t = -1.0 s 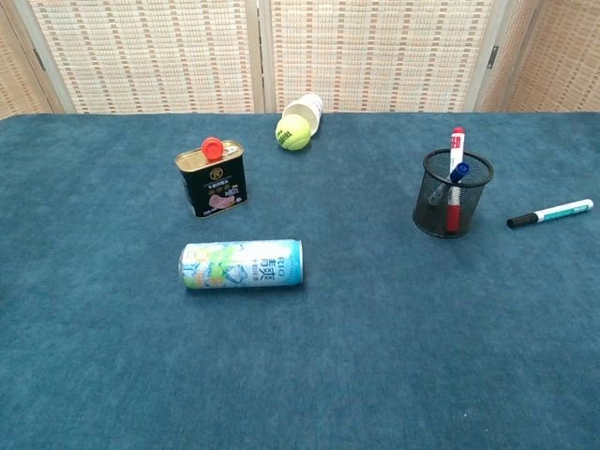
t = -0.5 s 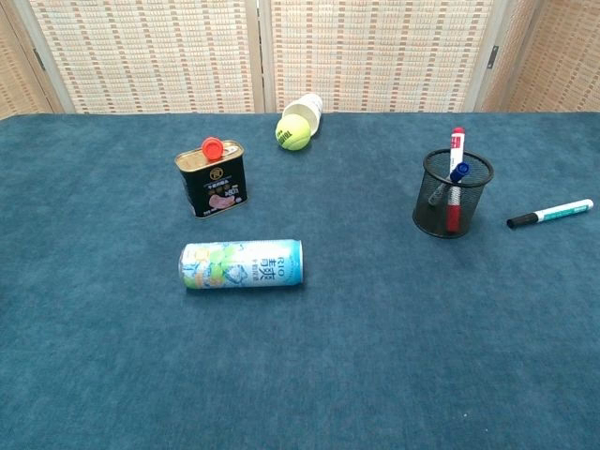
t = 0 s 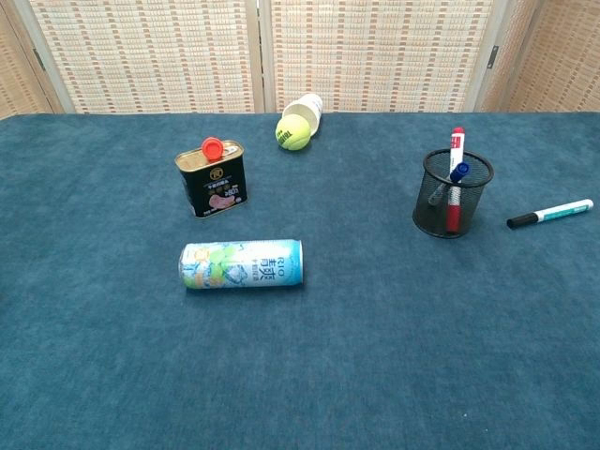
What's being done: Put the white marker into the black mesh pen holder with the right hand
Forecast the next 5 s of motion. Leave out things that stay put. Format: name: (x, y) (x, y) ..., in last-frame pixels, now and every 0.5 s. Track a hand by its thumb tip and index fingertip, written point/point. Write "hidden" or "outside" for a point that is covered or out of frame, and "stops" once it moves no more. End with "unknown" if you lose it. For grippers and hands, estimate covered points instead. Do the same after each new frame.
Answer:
white marker with black cap: (550, 214) (550, 214) (550, 214) (551, 216) (555, 219) (557, 215) (552, 199) (557, 153) (536, 119) (497, 131) (478, 162)
right robot hand: outside (573, 226)/(557, 201) (559, 227)/(546, 204) (551, 230)/(542, 210) (550, 230)/(545, 215) (548, 225)/(547, 210) (542, 207)/(544, 192) (551, 159)/(555, 141) (533, 123)/(539, 104) (494, 131)/(503, 113) (491, 155)/(492, 134)

